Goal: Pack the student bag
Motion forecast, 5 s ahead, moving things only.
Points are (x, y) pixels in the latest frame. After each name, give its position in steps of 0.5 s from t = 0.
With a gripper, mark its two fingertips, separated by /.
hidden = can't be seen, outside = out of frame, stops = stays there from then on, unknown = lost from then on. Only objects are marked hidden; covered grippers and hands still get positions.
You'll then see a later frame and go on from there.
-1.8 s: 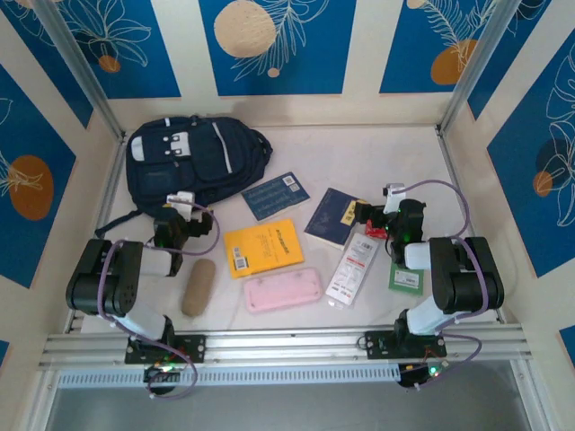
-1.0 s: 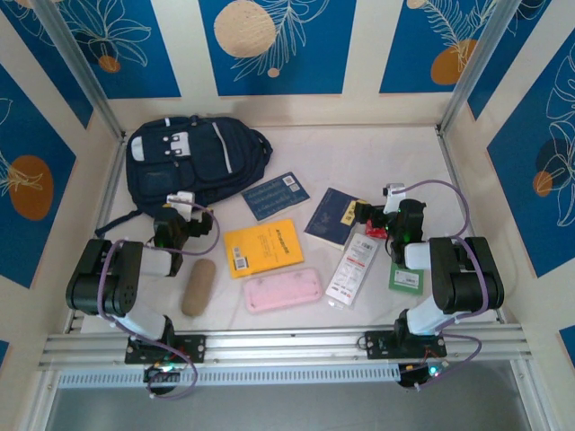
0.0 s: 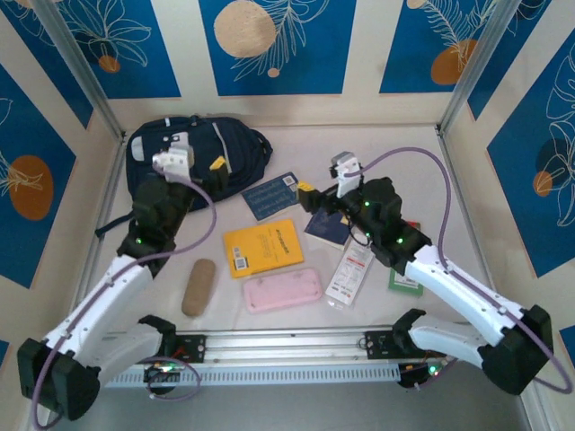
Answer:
navy backpack: (196, 163) (196, 163) (197, 163) (206, 163) (225, 165) (244, 168) (272, 189) (275, 188) (277, 188) (279, 187) (282, 199)
robot's left gripper: (182, 153)/(219, 158) (202, 155)/(233, 147) (218, 152)/(240, 143) (239, 152)/(239, 152) (235, 137)/(235, 137) (259, 135)/(259, 135) (273, 158)/(273, 158) (234, 195)/(246, 195) (224, 223)/(236, 219) (213, 236)/(225, 229) (213, 236)/(225, 230)
robot's right gripper: (303, 181)/(335, 164) (314, 191)/(343, 188) (327, 204)/(353, 208) (326, 213)/(340, 216) (330, 206)/(343, 209) (339, 200)/(354, 203) (355, 199)/(376, 207) (321, 167)/(339, 172) (301, 185)/(313, 185) (303, 171)/(304, 172) (290, 181)/(290, 181)

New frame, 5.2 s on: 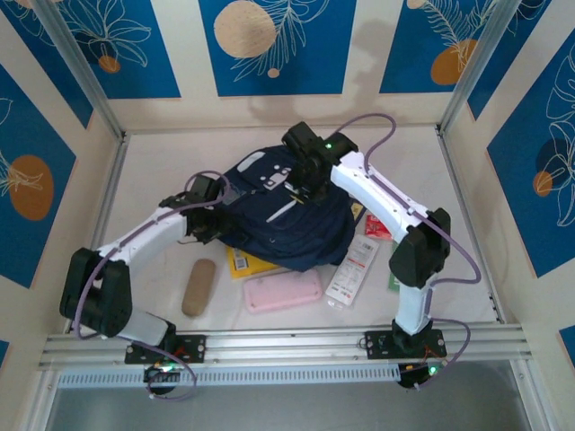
navy backpack: (283, 207) (272, 215) (263, 215) (262, 215) (262, 217) (262, 219) (265, 216) (268, 213) (271, 210) (265, 229) (265, 231)
brown glasses case: (199, 287) (199, 287) (199, 287) (199, 287) (199, 287) (199, 287) (199, 287) (199, 287) (199, 287) (194, 298) (191, 310)
navy notebook with yellow label: (335, 219) (333, 219) (334, 219) (336, 219) (337, 219) (338, 219) (344, 219) (349, 220) (355, 220) (362, 221) (362, 221)
red flat box: (393, 230) (393, 230) (393, 230) (393, 230) (393, 230) (393, 230) (398, 231) (404, 233) (411, 234) stops
robot's left gripper: (216, 234)/(229, 227) (219, 217)/(235, 209) (218, 198)/(235, 193) (284, 202)/(301, 206) (306, 218)/(306, 218) (294, 203)/(294, 203) (284, 204)/(284, 204) (279, 195)/(279, 195) (273, 191)/(273, 191) (257, 177)/(275, 185) (289, 257)/(299, 261)
robot's right gripper: (297, 197)/(297, 197) (284, 218)/(285, 218) (276, 203)/(297, 217) (356, 195)/(377, 212) (343, 198)/(362, 210) (322, 173)/(342, 192) (297, 172)/(303, 182) (325, 154)/(325, 155) (338, 204)/(338, 205) (328, 229)/(329, 230) (329, 224)/(329, 225)

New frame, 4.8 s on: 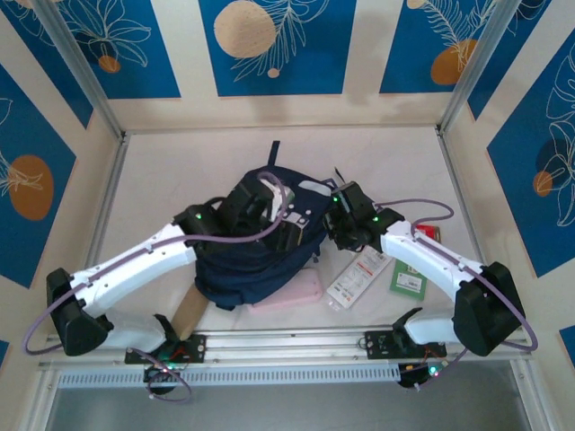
navy backpack: (263, 235) (269, 225) (275, 213) (275, 207) (272, 206) (271, 205) (270, 204) stops
robot's left gripper: (282, 227)/(296, 232) (290, 267)/(300, 272) (266, 239)/(278, 244) (260, 243)/(276, 248) (278, 256)/(294, 260) (273, 248)/(291, 251) (270, 244)/(287, 245) (274, 252)/(290, 253) (279, 258)/(295, 260) (281, 246)/(290, 247) (283, 244)/(283, 244)
robot's right gripper: (327, 226)/(328, 227) (330, 225)/(331, 226) (323, 233)/(324, 235) (322, 236)/(322, 237) (322, 235)/(322, 236) (319, 233)/(320, 235) (317, 230)/(317, 232) stops

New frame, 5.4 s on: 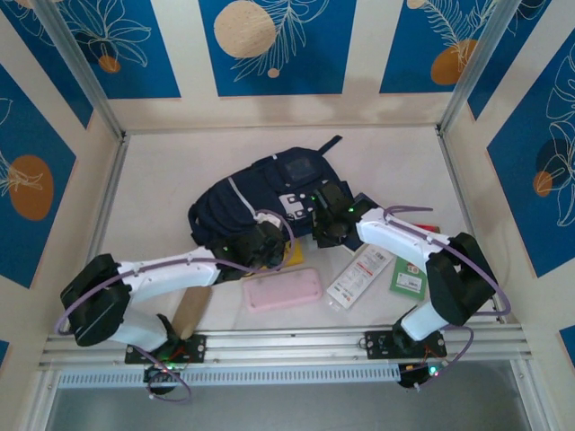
navy backpack: (266, 202) (268, 200) (272, 200) (276, 200) (280, 199) (283, 200) (285, 200) (287, 201) (290, 201) (289, 198) (287, 195)
robot's left gripper: (277, 246)/(277, 246) (265, 251)/(265, 251) (257, 255)/(257, 255) (263, 262)/(263, 262) (266, 260)/(267, 260) (268, 258)/(268, 258) (269, 259)/(269, 259) (266, 258)/(266, 258) (260, 259)/(260, 259) (254, 254)/(254, 254) (267, 254)/(267, 254)
robot's right gripper: (316, 230)/(316, 231) (321, 228)/(321, 229) (333, 221)/(334, 222) (344, 209)/(350, 217) (321, 213)/(330, 220) (291, 234)/(301, 246) (290, 234)/(295, 241) (300, 235)/(300, 236) (311, 232)/(311, 232) (315, 220)/(316, 220) (322, 197)/(331, 206)

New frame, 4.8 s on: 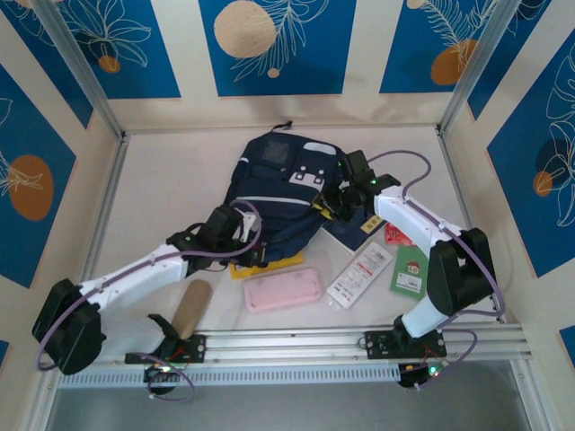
robot's left gripper: (261, 253)/(261, 253) (277, 257)/(277, 257) (281, 260)/(281, 260) (278, 258)/(278, 258) (264, 249)/(264, 249) (270, 249)/(270, 249) (286, 253)/(286, 253) (286, 253)/(286, 253) (279, 248)/(279, 248) (257, 241)/(257, 241) (247, 232)/(247, 232)
robot's right gripper: (317, 205)/(322, 210) (321, 208)/(330, 218) (304, 228)/(313, 241) (308, 240)/(308, 240) (321, 228)/(321, 228) (329, 201)/(337, 211) (321, 221)/(329, 231) (303, 237)/(309, 245) (307, 240)/(307, 241) (314, 233)/(315, 234) (315, 229)/(315, 229)

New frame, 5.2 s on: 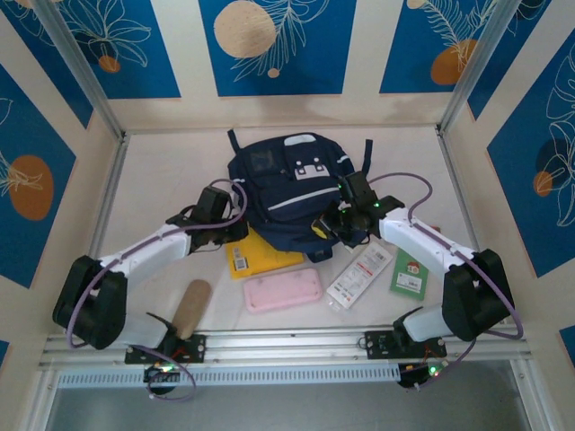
brown glasses case: (191, 309) (191, 309) (191, 309) (191, 309) (191, 309) (191, 309) (192, 308) (199, 298) (205, 288) (209, 288) (208, 293)
robot's left gripper: (245, 230)/(245, 230) (237, 214)/(237, 214) (237, 201)/(237, 201) (218, 203)/(228, 197) (183, 248)/(215, 238) (180, 282)/(215, 279) (179, 294)/(211, 295) (192, 297)/(212, 297) (197, 262)/(208, 261) (185, 264)/(217, 257) (191, 293)/(220, 280)
robot's right gripper: (316, 228)/(316, 228) (318, 224)/(318, 224) (323, 218)/(323, 218) (323, 222)/(324, 222) (308, 215)/(334, 224) (306, 215)/(335, 221) (305, 213)/(332, 220) (305, 213)/(329, 220) (302, 214)/(326, 219) (292, 226)/(314, 229) (290, 228)/(313, 231)

